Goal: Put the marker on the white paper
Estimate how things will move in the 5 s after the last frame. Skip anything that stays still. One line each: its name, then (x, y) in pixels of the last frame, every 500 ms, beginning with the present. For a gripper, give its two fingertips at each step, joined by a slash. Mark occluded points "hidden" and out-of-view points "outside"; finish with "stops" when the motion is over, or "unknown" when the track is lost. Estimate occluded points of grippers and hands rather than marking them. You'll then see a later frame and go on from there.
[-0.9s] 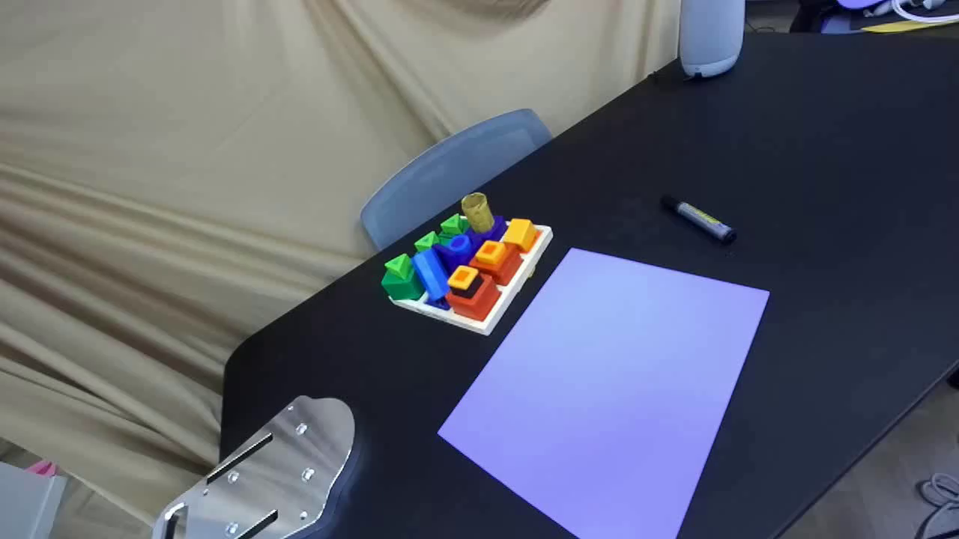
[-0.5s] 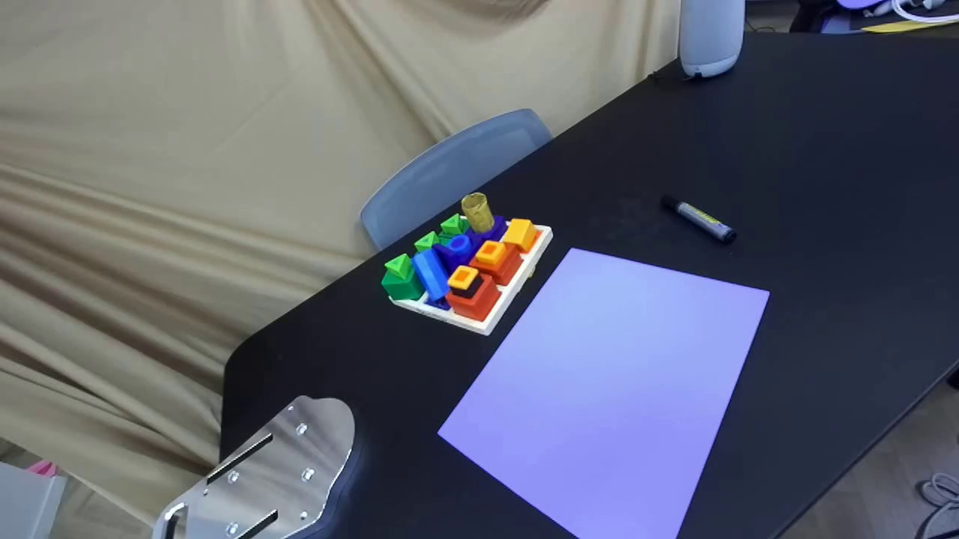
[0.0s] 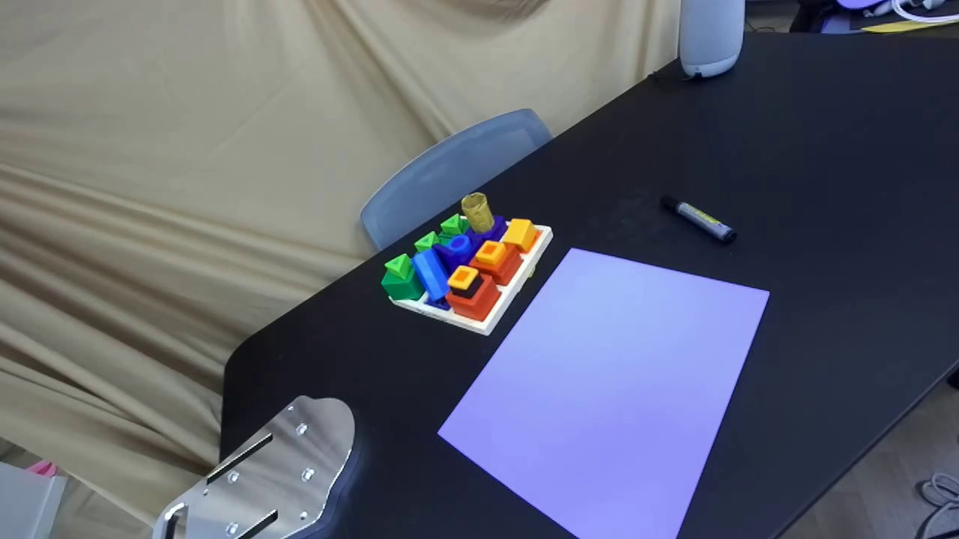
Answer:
black and grey marker: (698, 219) (698, 219) (698, 219) (698, 219) (698, 219) (698, 219) (698, 219) (698, 219) (692, 220) (670, 226) (647, 231)
black robot gripper: outside outside (772, 77)/(865, 32) (717, 109)/(797, 67) (703, 139)/(773, 97) (672, 184)/(732, 145) (666, 206)/(719, 170) (676, 213)/(717, 185) (678, 220)/(708, 199) (656, 227)/(679, 210) (635, 234)/(650, 222)

